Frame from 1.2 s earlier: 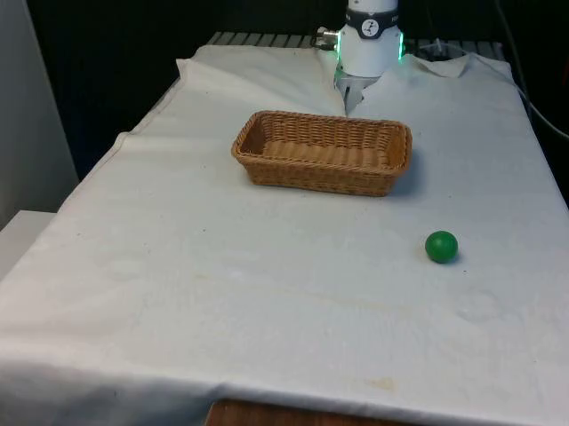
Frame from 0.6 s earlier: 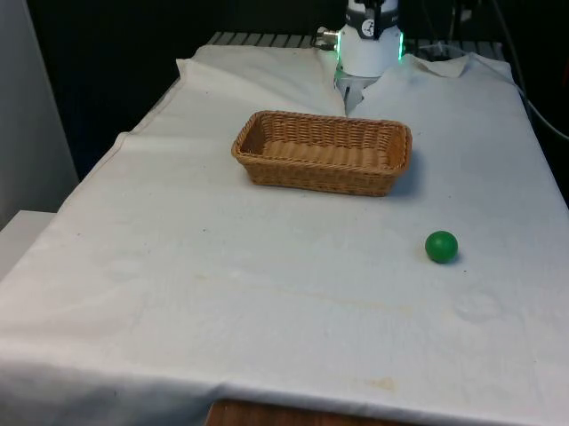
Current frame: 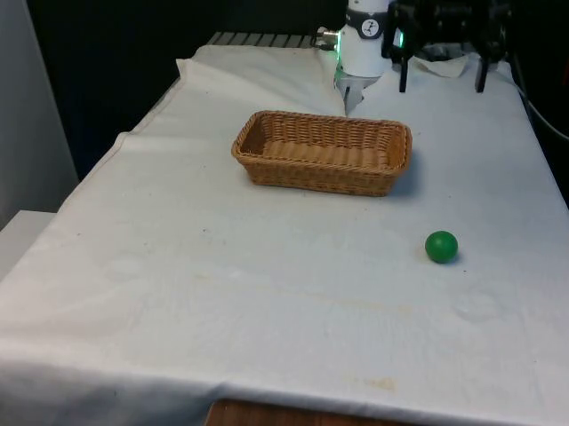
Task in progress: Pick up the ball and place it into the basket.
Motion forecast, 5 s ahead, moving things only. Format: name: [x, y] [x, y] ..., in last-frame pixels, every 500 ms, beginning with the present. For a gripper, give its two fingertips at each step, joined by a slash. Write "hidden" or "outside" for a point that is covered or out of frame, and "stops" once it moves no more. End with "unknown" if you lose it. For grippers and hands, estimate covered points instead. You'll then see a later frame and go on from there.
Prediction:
green ball: [442, 247] [442, 247] [442, 247] [442, 247] [442, 247] [442, 247] [451, 247] [453, 215] [448, 171] [435, 137] [412, 115]
black two-finger gripper: [402, 91]/[479, 91] [403, 138]/[479, 138] [404, 185]/[478, 185] [407, 226]/[478, 225] [413, 240]/[481, 237] [419, 255]/[484, 249] [433, 259]/[469, 256] [435, 228]/[472, 225] [429, 185]/[467, 182] [416, 151]/[453, 148] [393, 129]/[430, 126]

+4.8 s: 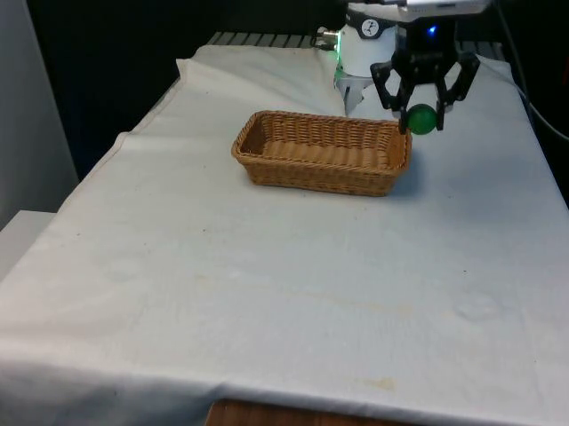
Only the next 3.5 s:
green ball: [421, 119] [397, 109] [380, 109] [373, 120] [365, 136] [360, 151] [363, 157] [364, 156]
black two-finger gripper: [403, 133]/[440, 130] [379, 124]/[415, 121] [363, 121]/[397, 120] [357, 130]/[389, 130] [348, 146]/[379, 146] [344, 160]/[375, 161] [335, 154]/[385, 156] [331, 148]/[387, 151]

